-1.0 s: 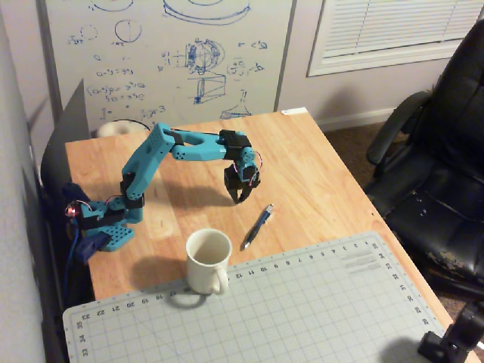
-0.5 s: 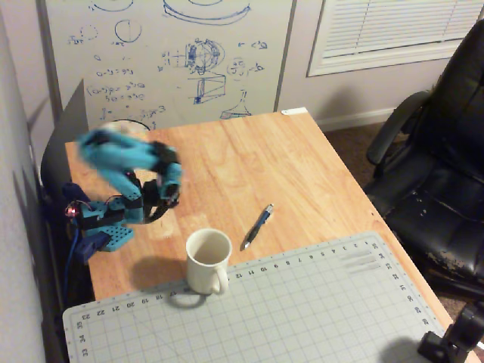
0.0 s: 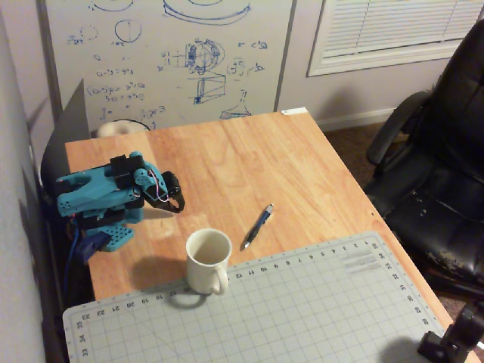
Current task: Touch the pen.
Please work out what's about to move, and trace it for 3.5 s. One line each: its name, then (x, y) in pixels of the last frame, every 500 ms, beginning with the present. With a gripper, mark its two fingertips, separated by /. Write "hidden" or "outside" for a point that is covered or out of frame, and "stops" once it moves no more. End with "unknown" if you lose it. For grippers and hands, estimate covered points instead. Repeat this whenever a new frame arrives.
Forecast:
black robot gripper: (178, 213)/(181, 211) (178, 213)/(182, 210) (202, 194)/(206, 191) (233, 191)/(237, 189) (255, 210)/(259, 209) (259, 223)/(264, 222) (258, 227)/(262, 226) (256, 230)/(261, 228)

